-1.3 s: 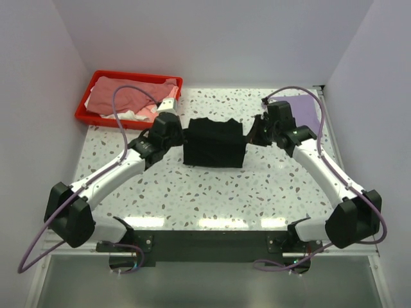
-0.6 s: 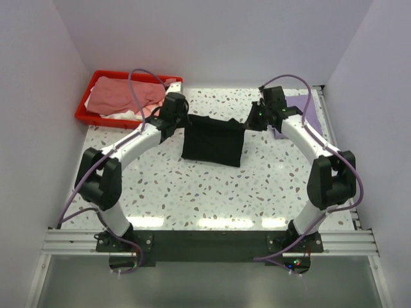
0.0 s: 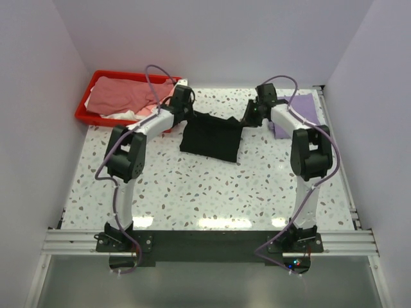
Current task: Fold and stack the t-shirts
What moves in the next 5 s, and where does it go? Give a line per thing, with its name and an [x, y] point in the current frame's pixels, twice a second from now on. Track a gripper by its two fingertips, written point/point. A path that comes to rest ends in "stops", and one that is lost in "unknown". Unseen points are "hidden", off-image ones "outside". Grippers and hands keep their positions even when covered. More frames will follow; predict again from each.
black t-shirt: [212, 137] [212, 137] [212, 136] [212, 135] [213, 133] [213, 133] [212, 133] [212, 132] [237, 126] [264, 118] [283, 109]
robot's left gripper: [190, 114]/[192, 114] [184, 114]/[203, 111] [196, 113]/[212, 110] [195, 115]/[212, 111] [183, 105]/[202, 101] [153, 147]/[173, 141] [146, 165]/[165, 157] [146, 167]/[165, 159] [143, 168]/[162, 160] stops
robot's right gripper: [241, 124]/[244, 125] [232, 120]/[248, 127] [223, 115]/[237, 122] [222, 114]/[236, 120] [231, 110]/[248, 114] [234, 128]/[251, 133] [227, 134]/[239, 137] [228, 134]/[229, 134] [255, 123]/[256, 123] [281, 101]/[281, 100] [292, 89]/[292, 89]

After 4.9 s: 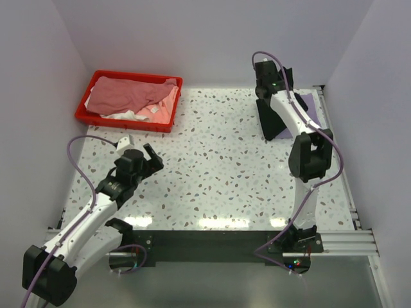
black t-shirt: [281, 111] [288, 103] [290, 107] [283, 105] [283, 109] [287, 112] [290, 114] [293, 116] stops
robot's right gripper: [291, 91]/[292, 91] [296, 81]/[297, 81] [298, 86]/[299, 86] [288, 86]/[289, 85] [290, 89]/[291, 88] [303, 94]/[304, 93] [308, 100]/[309, 99] [308, 106]/[313, 104] [299, 108]/[320, 104] [295, 104]/[317, 106] [274, 121]/[298, 126]

